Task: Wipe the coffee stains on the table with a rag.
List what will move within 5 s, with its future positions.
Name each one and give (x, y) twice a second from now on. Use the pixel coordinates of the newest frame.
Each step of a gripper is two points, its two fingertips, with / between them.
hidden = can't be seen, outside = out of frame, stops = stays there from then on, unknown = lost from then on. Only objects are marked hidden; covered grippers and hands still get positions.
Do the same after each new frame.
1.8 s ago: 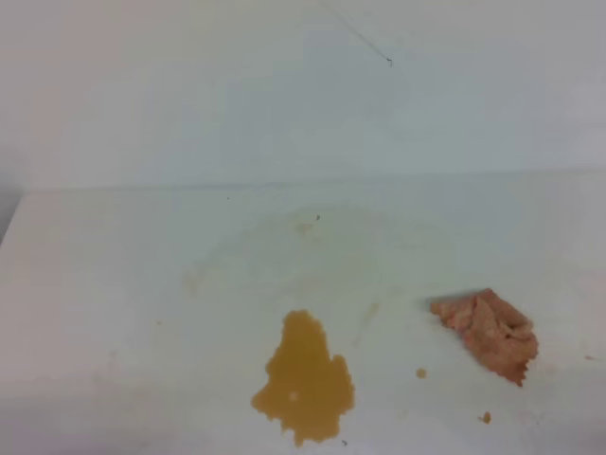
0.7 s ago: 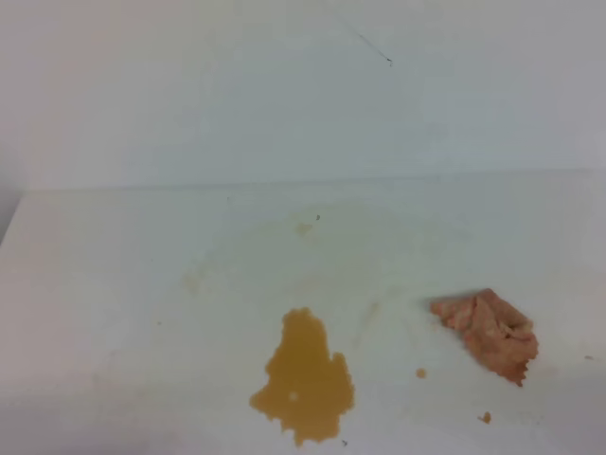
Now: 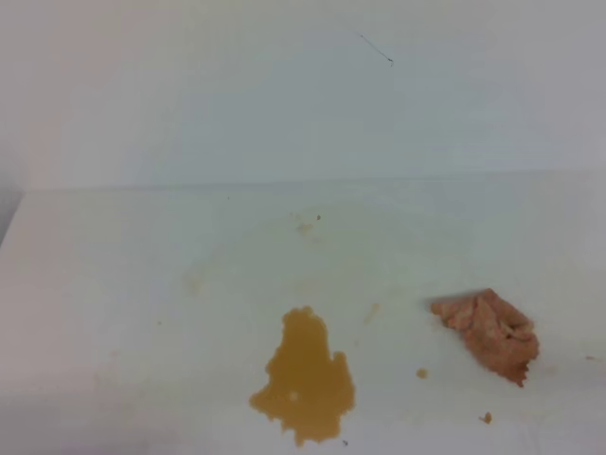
pinkish-orange rag: (490, 333) (490, 333) (490, 333) (490, 333) (490, 333) (490, 333) (457, 317) (307, 370) (269, 419) (307, 360) (319, 373)
robot's right gripper: outside outside outside (593, 266)/outside (486, 295)/(529, 263) (473, 326)/(509, 299) (463, 312)/(472, 306) (308, 335)/(312, 330) (257, 420)/(261, 414) (306, 345)/(310, 340) (310, 289)/(314, 284)

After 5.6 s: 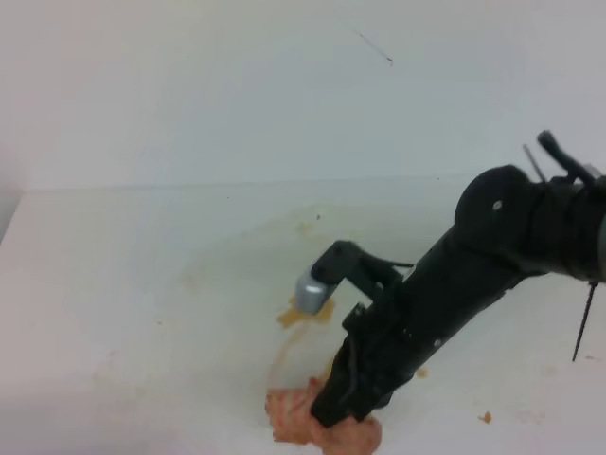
pinkish-orange rag: (324, 419) (325, 433) (369, 318) (320, 266) (277, 312) (297, 260) (360, 264) (430, 326) (422, 341) stops
robot's right gripper: (319, 401)/(321, 395) (324, 417)/(328, 412) (355, 297)/(359, 293) (327, 255)/(331, 252) (249, 333)/(253, 329) (240, 308)/(244, 303) (370, 224)/(375, 219) (426, 292)/(447, 275) (447, 225)/(483, 192) (551, 140)/(552, 138) outside

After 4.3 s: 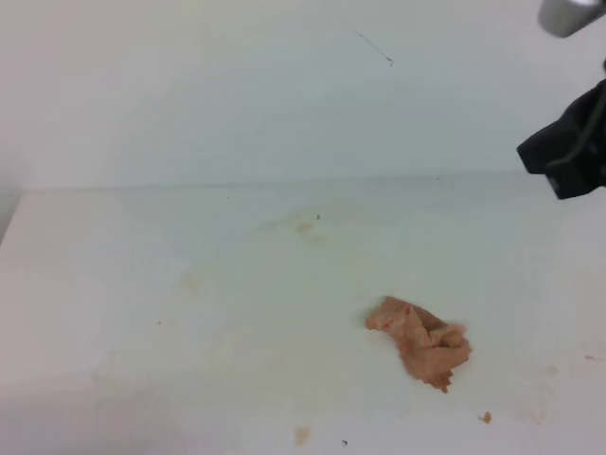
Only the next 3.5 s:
robot's right gripper: (522, 155)/(531, 147) (600, 120)/(601, 119) outside outside outside outside stops

